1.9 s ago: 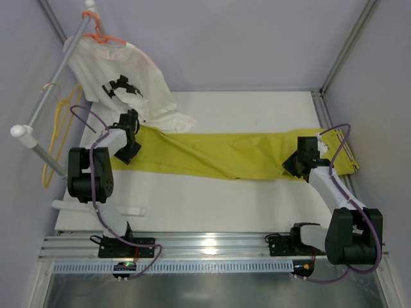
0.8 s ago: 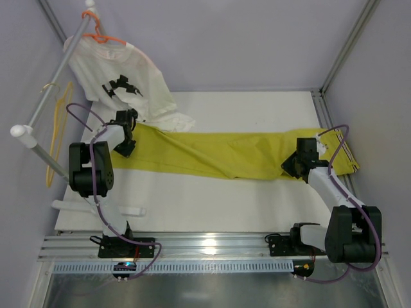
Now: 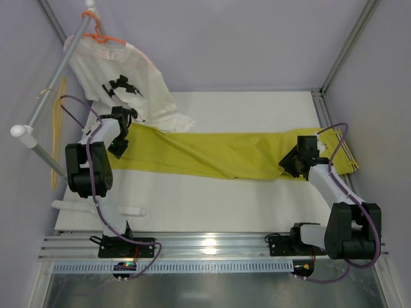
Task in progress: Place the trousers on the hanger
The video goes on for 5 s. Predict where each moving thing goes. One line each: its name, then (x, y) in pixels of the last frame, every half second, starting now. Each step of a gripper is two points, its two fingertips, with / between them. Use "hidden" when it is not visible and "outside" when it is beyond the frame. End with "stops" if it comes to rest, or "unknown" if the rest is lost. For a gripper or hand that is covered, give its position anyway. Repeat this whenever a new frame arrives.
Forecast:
yellow hanger: (57, 129) (55, 133) (54, 138) (54, 139) (54, 139) (53, 137) (52, 145) stops
robot's left gripper: (118, 158)/(118, 158) (116, 161)/(120, 154) (122, 160)/(126, 153) (124, 157)/(125, 156) (122, 160)/(125, 154) (120, 154)/(124, 148) (124, 157)/(127, 151) (126, 158)/(128, 154) stops

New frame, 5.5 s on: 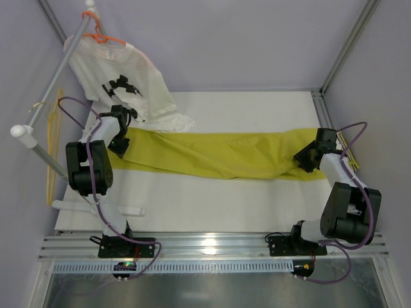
robot's left gripper: (121, 157)/(121, 157) (115, 162)/(115, 162) (114, 169)/(114, 169) (109, 172)/(114, 166) (123, 167)/(130, 160) (128, 164)/(135, 156) (114, 158)/(123, 151) (118, 160)/(126, 154) (111, 164)/(119, 157) (109, 164)/(117, 157) (108, 164)/(115, 158)
robot's right gripper: (295, 160)/(300, 165) (298, 159)/(303, 164) (307, 167)/(311, 173) (309, 166)/(314, 172) (271, 130)/(281, 134) (244, 127)/(252, 126) (242, 139)/(250, 138) (241, 142)/(249, 141) (243, 138)/(243, 138) (243, 125)/(243, 125) (244, 127)/(244, 127)

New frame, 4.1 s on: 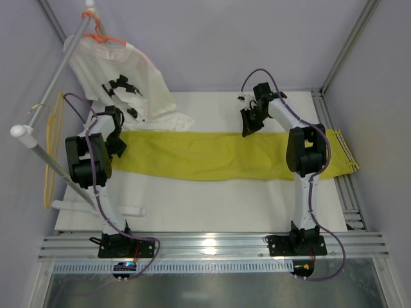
yellow hanger: (53, 145) (51, 147) (50, 146) (50, 147) (53, 144) (60, 147) (59, 144) (63, 149) (60, 148) stops
robot's left gripper: (110, 164)/(119, 157) (109, 164)/(117, 157) (108, 164)/(116, 158) (107, 164)/(116, 157) (110, 158)/(119, 151) (126, 153)/(137, 147) (124, 156)/(134, 151) (130, 153)/(141, 149) (160, 156)/(172, 153) (156, 166)/(167, 162) (151, 166)/(162, 161)
robot's right gripper: (243, 136)/(243, 136) (243, 126)/(243, 126) (244, 127)/(244, 127) (244, 130)/(244, 130) (243, 131)/(250, 131) (241, 136)/(251, 138) (221, 167)/(230, 166) (220, 173)/(229, 171) (224, 175)/(233, 175) (276, 137)/(285, 141) (299, 124)/(304, 130)

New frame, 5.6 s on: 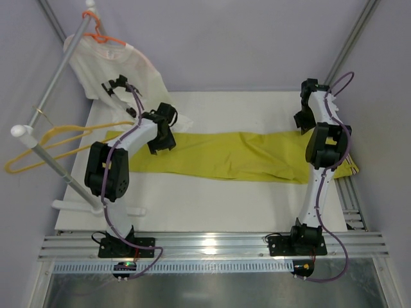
yellow hanger: (64, 142) (64, 142) (62, 143) (60, 145) (57, 149) (51, 153) (42, 165) (38, 171) (41, 169) (49, 164) (55, 159)
robot's left gripper: (157, 154)/(169, 150) (162, 155)/(173, 151) (159, 155)/(170, 150) (156, 154)/(167, 149) (145, 152)/(156, 147) (136, 159)/(146, 154) (125, 166)/(135, 161) (122, 166)/(126, 163) (121, 161)/(121, 161) (122, 162)/(125, 160) (159, 154)/(166, 152)
robot's right gripper: (299, 129)/(302, 135) (300, 137)/(300, 137) (307, 137)/(307, 137) (309, 135)/(311, 137) (294, 122)/(301, 127) (243, 159)/(251, 161) (238, 161)/(246, 163) (236, 160)/(243, 162) (236, 160)/(244, 161) (243, 159)/(250, 161) (270, 172)/(273, 174)

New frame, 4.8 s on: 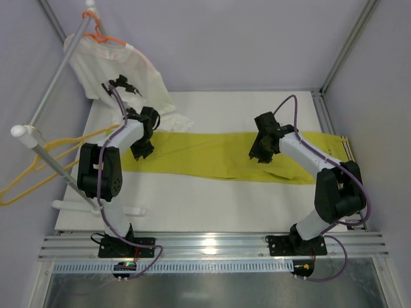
robot's left gripper: (137, 160)/(143, 158) (172, 153)/(179, 152) (173, 160)/(180, 158) (173, 160)/(179, 158) (171, 159)/(178, 157) (171, 159)/(178, 157) (171, 159)/(178, 158) (171, 159)/(177, 158) (171, 159)/(177, 157) (167, 158)/(173, 156) (166, 158)/(171, 155)
robot's right gripper: (252, 159)/(258, 162) (281, 185)/(282, 185) (281, 182)/(284, 186) (283, 176)/(286, 178) (281, 181)/(283, 183) (283, 173)/(286, 177) (282, 171)/(286, 176) (282, 169)/(286, 175) (284, 171)/(284, 171) (285, 174)/(285, 174) (285, 183)/(285, 183)

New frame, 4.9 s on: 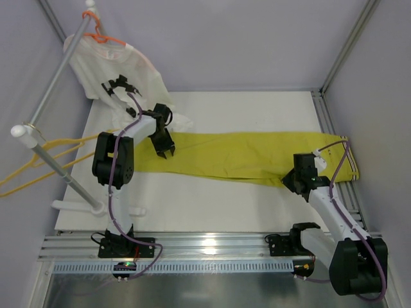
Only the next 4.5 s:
robot's left gripper: (166, 158)/(172, 155) (164, 157)/(169, 154) (163, 156)/(169, 154) (163, 156)/(169, 154) (163, 156)/(168, 154) (163, 156)/(168, 153) (161, 155)/(167, 153) (151, 159)/(161, 155) (135, 167)/(149, 160) (121, 171)/(133, 162)
robot's right gripper: (284, 182)/(284, 182) (287, 193)/(287, 193) (288, 192)/(292, 196) (281, 195)/(283, 197) (285, 196)/(285, 196) (288, 188)/(292, 193) (277, 190)/(280, 194) (274, 171)/(278, 175) (271, 173)/(275, 177) (275, 172)/(278, 176)

